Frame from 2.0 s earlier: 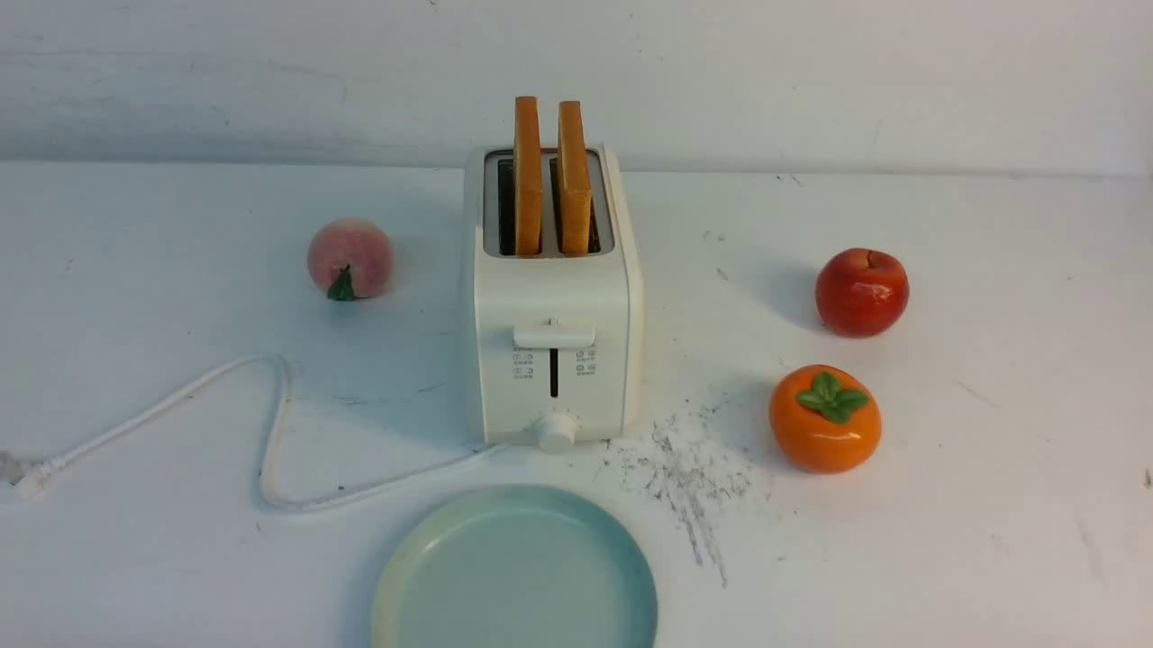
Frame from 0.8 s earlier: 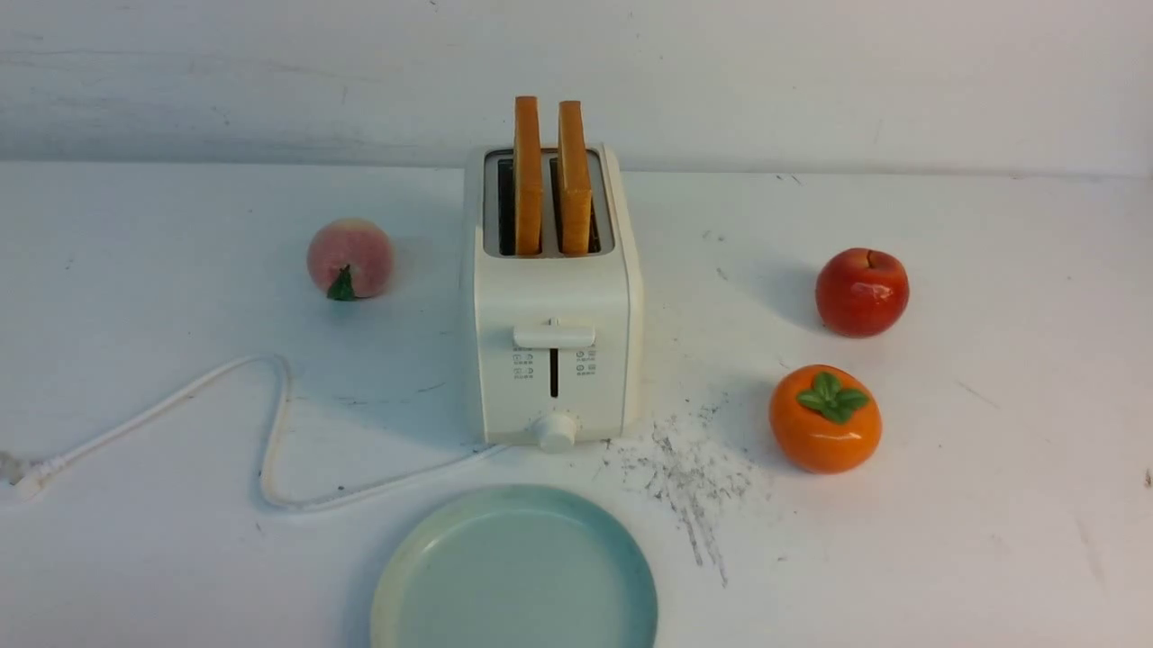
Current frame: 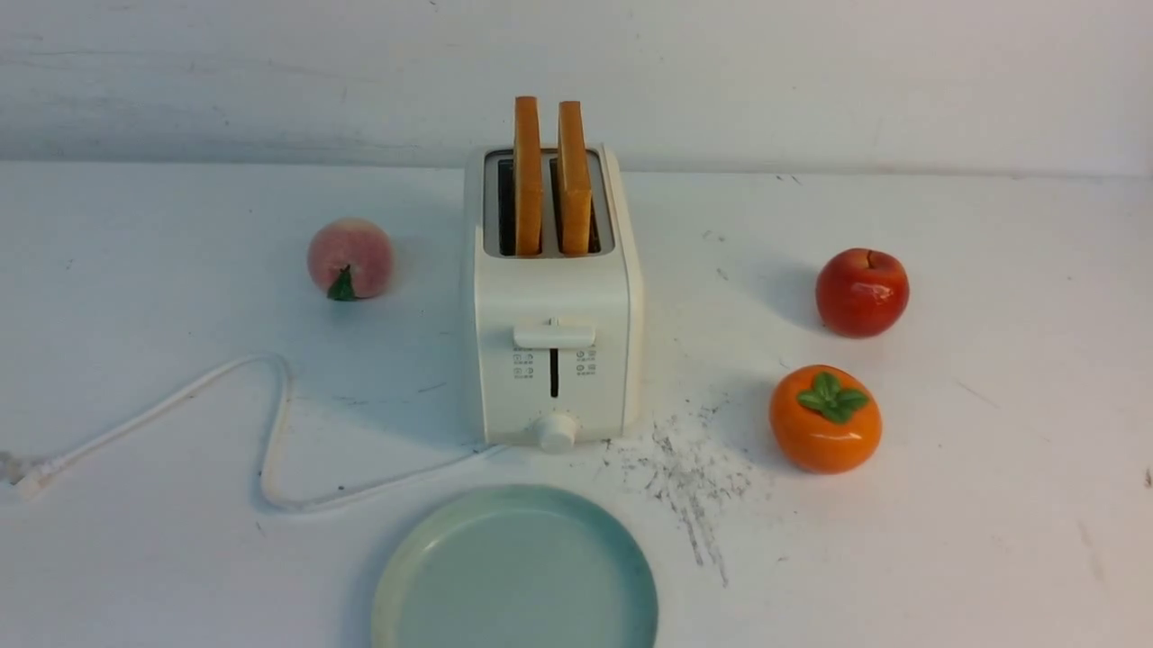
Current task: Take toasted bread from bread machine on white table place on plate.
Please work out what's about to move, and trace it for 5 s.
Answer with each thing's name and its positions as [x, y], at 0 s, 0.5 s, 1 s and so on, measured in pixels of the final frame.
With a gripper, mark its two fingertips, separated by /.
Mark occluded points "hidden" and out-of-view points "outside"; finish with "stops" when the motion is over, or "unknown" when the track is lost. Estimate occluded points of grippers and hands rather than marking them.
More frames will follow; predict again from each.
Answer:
slice of toast: [528, 185] [528, 185] [528, 185] [528, 185] [528, 185] [507, 151] [438, 42] [381, 208] [519, 473] [550, 587] [528, 589]
robot's left gripper: outside [26, 439]/[26, 439] [243, 285]/[243, 285] [469, 111]/[469, 111] [491, 178]/[554, 177] [517, 170]/[524, 170] outside [358, 200]/[368, 202] [523, 517]/[529, 520] [509, 535]/[515, 539] [460, 525]/[484, 540]

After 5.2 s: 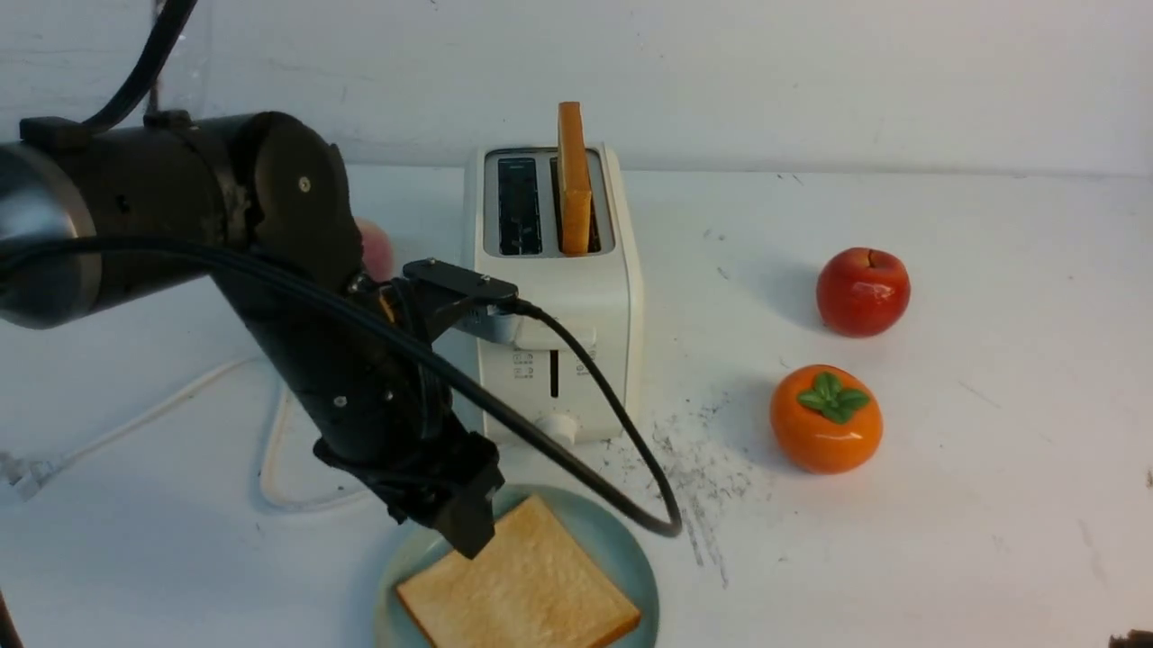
slice of toast: [573, 187] [573, 187] [573, 187] [578, 207] [606, 308] [634, 408] [578, 494] [508, 571] [527, 573] [533, 581] [533, 581]
robot's left gripper: [421, 505]/[479, 541] [297, 327]/[298, 327] outside outside outside outside outside outside outside outside outside
robot's right gripper: outside [1084, 500]/[1086, 500] [751, 252]/[760, 251] [554, 142]/[623, 142] [573, 122]/[590, 121] [672, 281]/[685, 273] [567, 515]/[578, 509] [521, 531]/[549, 525] [580, 507]/[631, 476] [805, 246]/[819, 241] outside

